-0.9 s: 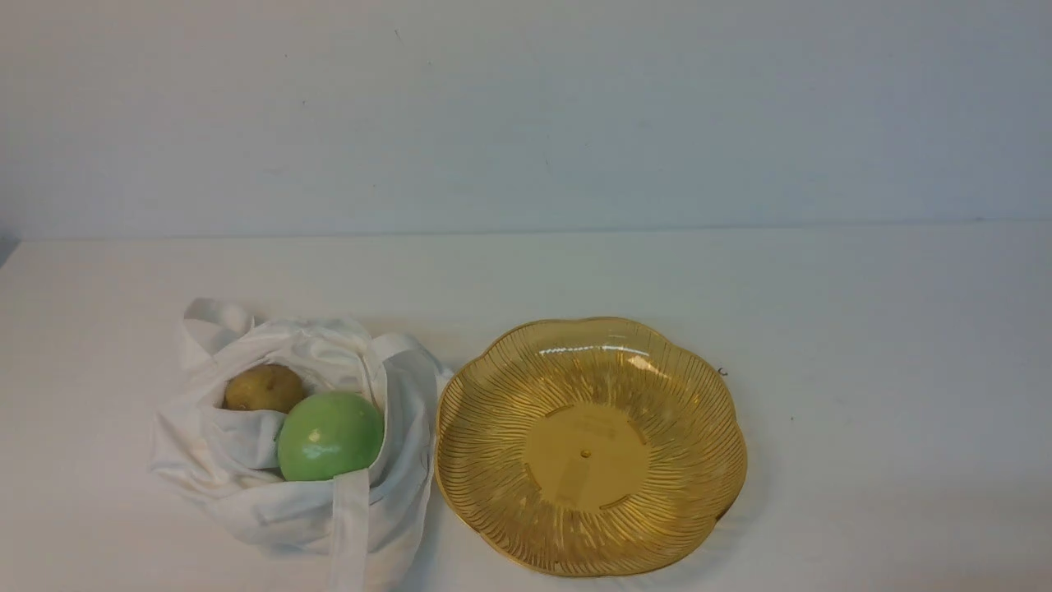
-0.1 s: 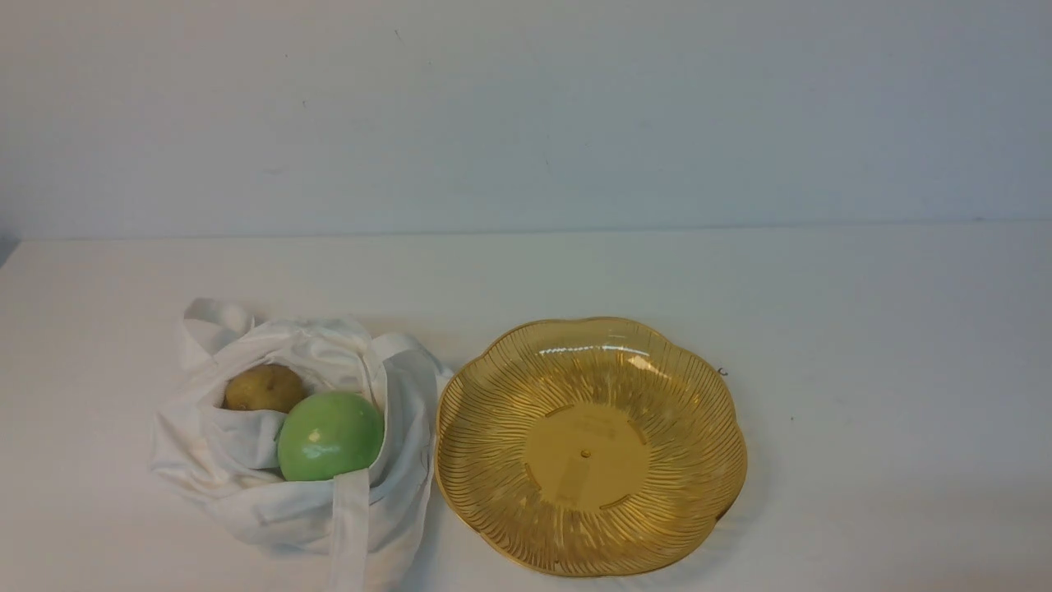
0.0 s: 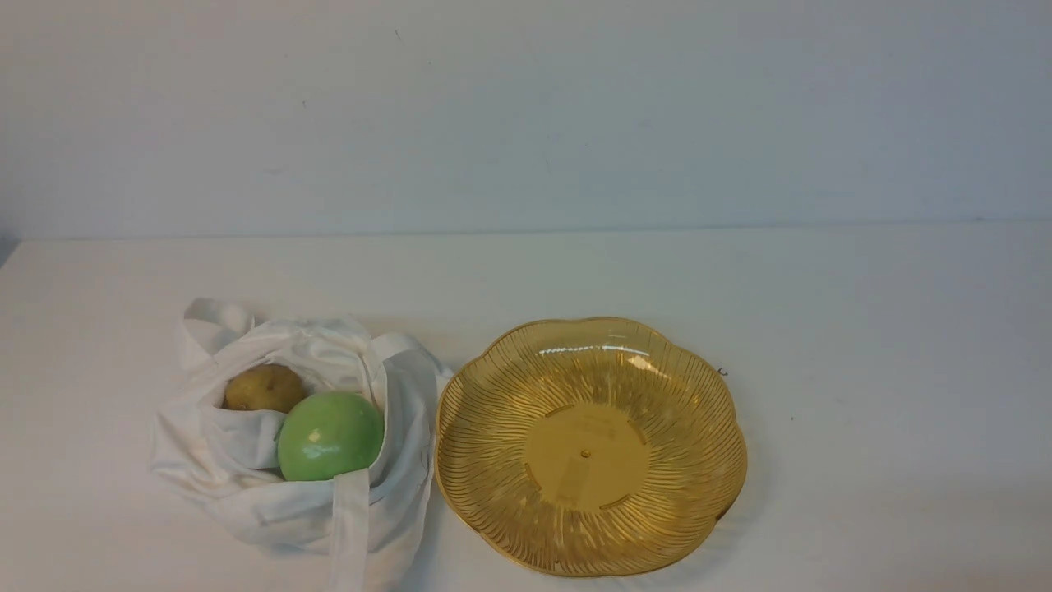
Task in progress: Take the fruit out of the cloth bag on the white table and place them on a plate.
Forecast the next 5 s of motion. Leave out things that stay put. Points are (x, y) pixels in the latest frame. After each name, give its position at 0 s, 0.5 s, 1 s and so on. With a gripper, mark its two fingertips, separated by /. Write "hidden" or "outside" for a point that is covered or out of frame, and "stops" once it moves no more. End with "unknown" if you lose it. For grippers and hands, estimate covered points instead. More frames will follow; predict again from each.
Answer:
green apple: (330, 437) (330, 437) (330, 437) (330, 437) (330, 437) (331, 438) (333, 439) (327, 432) (343, 383) (475, 368) (548, 447)
robot's left gripper: outside (68, 562)/(68, 562) outside (130, 462)/(130, 462) (271, 395)/(271, 395) (307, 374)/(357, 393) (306, 403)/(377, 429) (310, 411)/(373, 435) (287, 327)/(356, 353) (466, 314)/(537, 341) (520, 400)/(587, 423)

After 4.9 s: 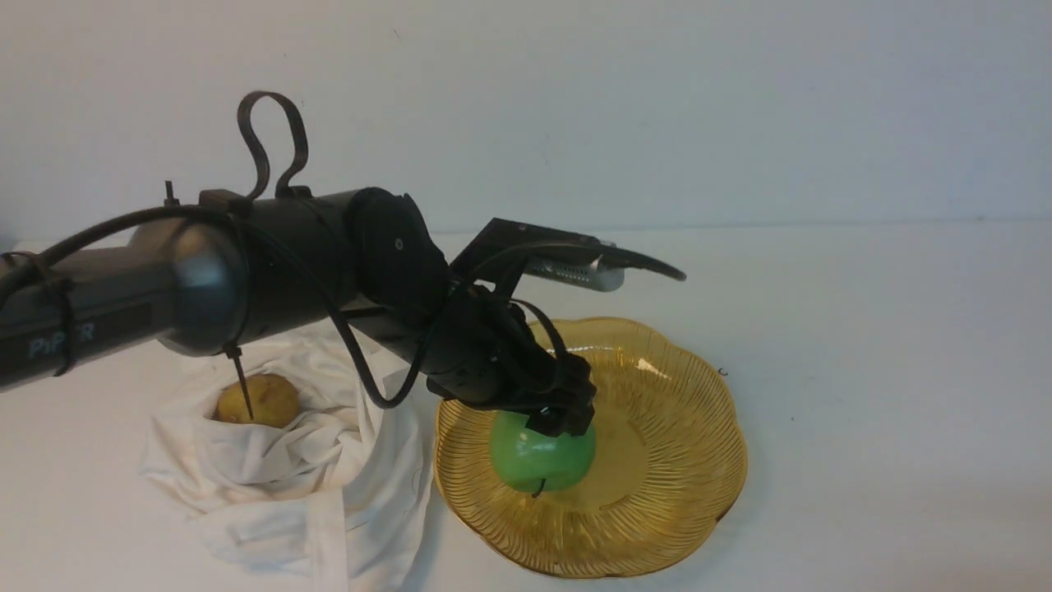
green apple: (542, 446) (570, 451) (634, 459) (662, 455) (653, 443) (663, 451) (656, 458) (667, 454) (664, 446) stops
robot's left gripper: (520, 397)/(585, 421) (519, 379)/(595, 406) (418, 136)/(419, 137) (105, 197)/(105, 197) outside (55, 569)/(55, 569) outside stops

